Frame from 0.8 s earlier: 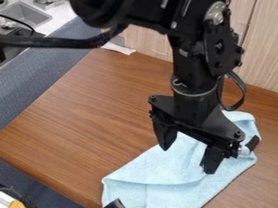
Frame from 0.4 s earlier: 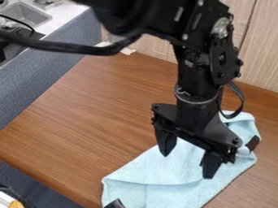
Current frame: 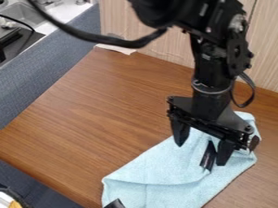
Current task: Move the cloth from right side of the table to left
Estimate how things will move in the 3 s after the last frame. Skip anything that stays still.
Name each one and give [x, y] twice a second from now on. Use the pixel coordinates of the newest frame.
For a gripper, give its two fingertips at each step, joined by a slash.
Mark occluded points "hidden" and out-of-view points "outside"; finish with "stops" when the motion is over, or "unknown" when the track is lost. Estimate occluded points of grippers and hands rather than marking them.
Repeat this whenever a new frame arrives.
light blue cloth: [181, 170] [181, 170] [181, 169] [161, 156] [139, 148] [120, 143] [109, 141]
black robot gripper: [180, 146]/[221, 165] [190, 150]/[225, 167] [191, 151]/[225, 166] [171, 137]/[203, 148] [153, 121]/[184, 130] [138, 107]/[170, 113] [125, 87]/[159, 91]

